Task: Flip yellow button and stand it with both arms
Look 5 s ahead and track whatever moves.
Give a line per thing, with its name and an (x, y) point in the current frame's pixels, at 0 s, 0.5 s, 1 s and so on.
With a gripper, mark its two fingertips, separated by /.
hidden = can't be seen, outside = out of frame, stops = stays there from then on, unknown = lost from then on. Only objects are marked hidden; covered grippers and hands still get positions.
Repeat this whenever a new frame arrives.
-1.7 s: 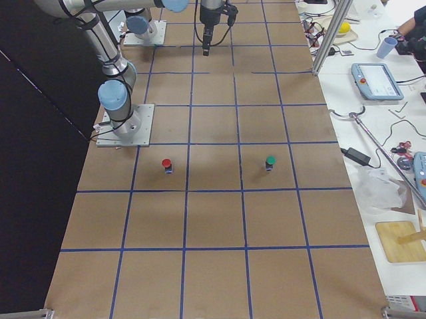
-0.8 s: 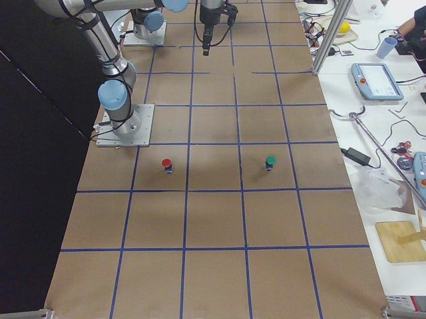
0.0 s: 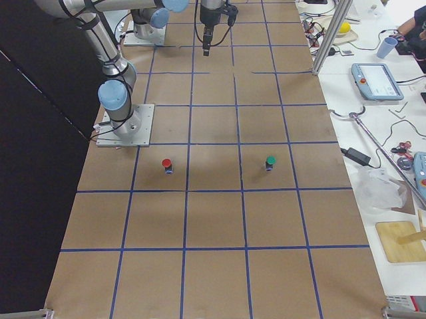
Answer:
robot's left gripper: outside outside/(212, 0) outside/(213, 2) (220, 1)/(216, 3) (223, 0)/(219, 1) outside outside outside outside stops
robot's right gripper: (209, 43)/(206, 55) (207, 44)/(204, 57) (207, 44)/(204, 57) (207, 43)/(204, 56) (206, 44)/(203, 56) (207, 44)/(204, 57) (218, 40)/(208, 54) (229, 18)/(215, 33) outside/(217, 12) outside outside

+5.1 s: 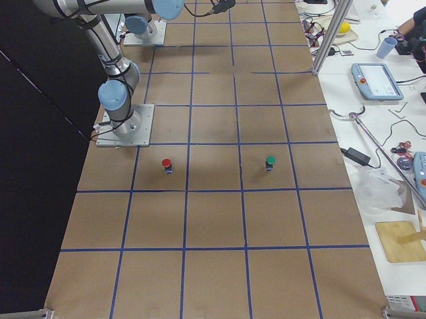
yellow push button: hidden hidden hidden hidden hidden hidden (215, 16) (218, 40) (222, 77) (222, 108) (221, 139)
robot's left gripper: outside outside outside outside outside outside outside (222, 2)/outside (222, 4)/(220, 3) outside/(220, 1) outside
robot's right gripper: outside outside outside outside outside outside outside (233, 36)/(227, 43) (229, 79)/(227, 87) (225, 117)/(228, 124) (222, 140)/(228, 145)

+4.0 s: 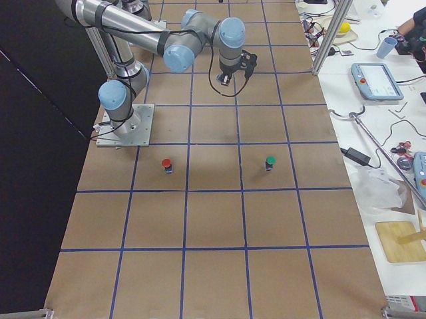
yellow push button: (222, 78) (222, 109) (221, 140) (220, 157) (220, 160) (220, 163) stops
robot's left gripper: (222, 4)/(220, 3) outside/(220, 1) outside outside stops
robot's right gripper: (229, 80)/(227, 88) (225, 118)/(228, 125) (222, 140)/(228, 146) (219, 151)/(227, 155) (219, 155)/(227, 157) (219, 155)/(227, 158) (215, 154)/(226, 158) (208, 148)/(224, 158) (209, 121)/(219, 137) (221, 81)/(221, 99) (222, 56)/(217, 70)

